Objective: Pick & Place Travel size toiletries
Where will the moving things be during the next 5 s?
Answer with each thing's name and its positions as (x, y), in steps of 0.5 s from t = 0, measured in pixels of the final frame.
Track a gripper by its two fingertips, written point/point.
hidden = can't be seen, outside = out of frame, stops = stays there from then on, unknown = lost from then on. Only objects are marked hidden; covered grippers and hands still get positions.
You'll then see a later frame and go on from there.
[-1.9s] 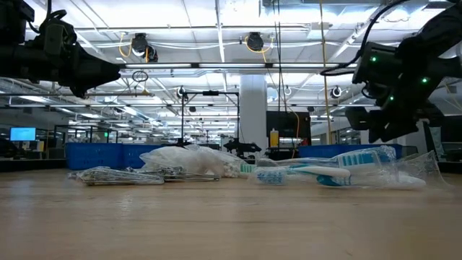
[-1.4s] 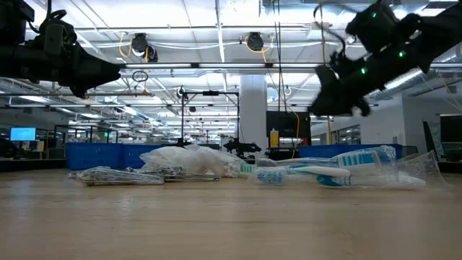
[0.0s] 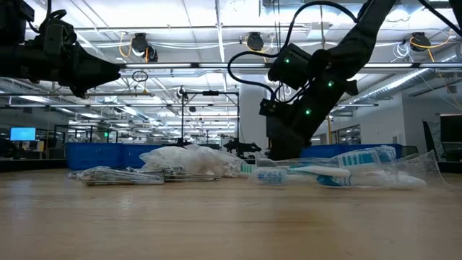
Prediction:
black razor: hidden hidden (269, 133) (300, 107) (344, 118) (369, 131) (369, 135) hidden hidden hidden hidden
robot's right gripper: (273, 163)/(277, 161) (279, 165)/(280, 165) (275, 148)/(275, 148) (305, 104)/(306, 104) (345, 115)/(347, 114) (370, 128)/(373, 128) (365, 131)/(375, 132) (365, 129)/(377, 129) (340, 124)/(348, 126) (326, 88)/(324, 92) (347, 144)/(342, 145)

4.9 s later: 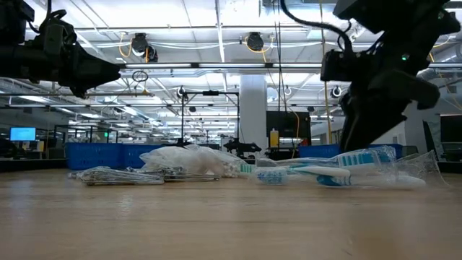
wrapped red toothbrush: hidden hidden hidden hidden (309, 147) (275, 72) (321, 126) (329, 136) (330, 140) hidden hidden
robot's right gripper: (347, 139)/(343, 139) (340, 154)/(335, 153) (332, 154)/(328, 152) (346, 167)/(343, 166) (314, 138)/(314, 138) (276, 69)/(277, 70) (312, 121)/(313, 121) (320, 129)/(321, 129) (319, 131)/(324, 131) (314, 127)/(323, 129) (268, 63)/(270, 68)

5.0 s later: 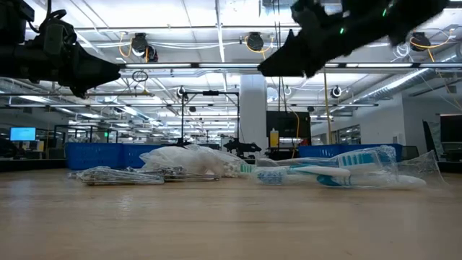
wrapped blue toothbrush: (332, 164) (332, 164) (330, 165) (332, 168) (311, 139) (292, 108) (283, 90) (296, 102) (316, 125) (327, 140) hidden
robot's right gripper: (268, 63)/(270, 68) (300, 114)/(302, 118) (310, 148)/(311, 150) (316, 161)/(316, 161) (300, 136)/(300, 136) (288, 85)/(288, 85) (279, 74)/(279, 74) (292, 92)/(292, 92) (313, 119)/(313, 119) (323, 131)/(323, 131) (322, 131)/(326, 131)

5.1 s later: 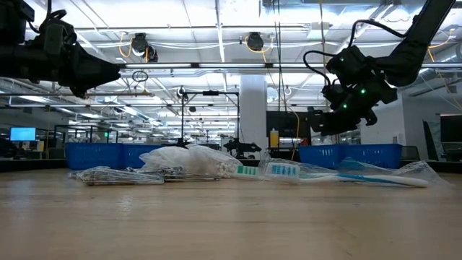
wrapped green toothbrush: (294, 174) (294, 174) (294, 174) (294, 174) (292, 173) (290, 160) (294, 107) (305, 88) (325, 118) (330, 135) hidden
wrapped blue toothbrush: (348, 176) (348, 176) (348, 176) (348, 176) (337, 175) (333, 174) stops
robot's right gripper: (321, 131)/(326, 130) (277, 96)/(279, 100) (303, 114)/(302, 118) (315, 147)/(313, 150) (313, 165)/(312, 165) (297, 138)/(297, 138) (286, 73)/(287, 73) (302, 85)/(303, 85) (318, 112)/(319, 112) (320, 129)/(321, 129) (323, 142)/(325, 142)

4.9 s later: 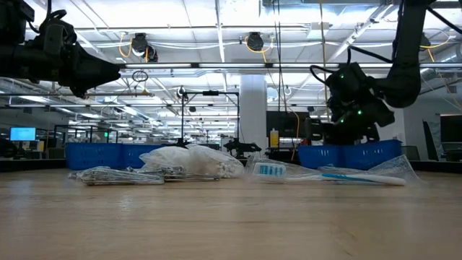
wrapped blue toothbrush: (331, 174) (331, 174) (331, 174) (331, 174) (331, 174) (333, 175) (329, 175) (297, 142) (275, 87) (322, 121) (335, 129)
robot's right gripper: (324, 142)/(325, 142) (317, 134)/(323, 135) (280, 87)/(283, 92) (279, 53)/(278, 60) (328, 135)/(316, 134) (337, 166)/(324, 163) (333, 168)/(328, 167) (293, 127)/(293, 128) (273, 80)/(275, 81) (308, 105)/(310, 105) (325, 112)/(327, 113)

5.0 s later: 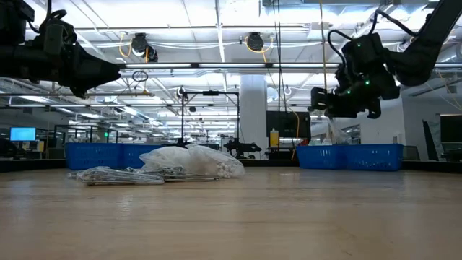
wrapped blue toothbrush: (335, 129) (332, 135) (329, 141) (328, 143) stops
robot's left gripper: (121, 75)/(120, 70) (121, 75)/(120, 70) (121, 75)/(120, 70) (121, 75)/(120, 70) (121, 75)/(120, 70) (121, 75)/(120, 70) (121, 75)/(120, 70) (121, 73)/(120, 65) (119, 69)/(116, 58) (139, 48)/(133, 26) (179, 101)/(187, 93)
robot's right gripper: (325, 112)/(327, 113) (324, 128)/(327, 129) (322, 132)/(327, 133) (313, 119)/(324, 121) (303, 56)/(310, 64) (323, 13)/(321, 23) (351, 6)/(345, 16) (377, 1)/(366, 11) (383, 2)/(373, 13) (382, 9)/(372, 19) (377, 11)/(369, 20)

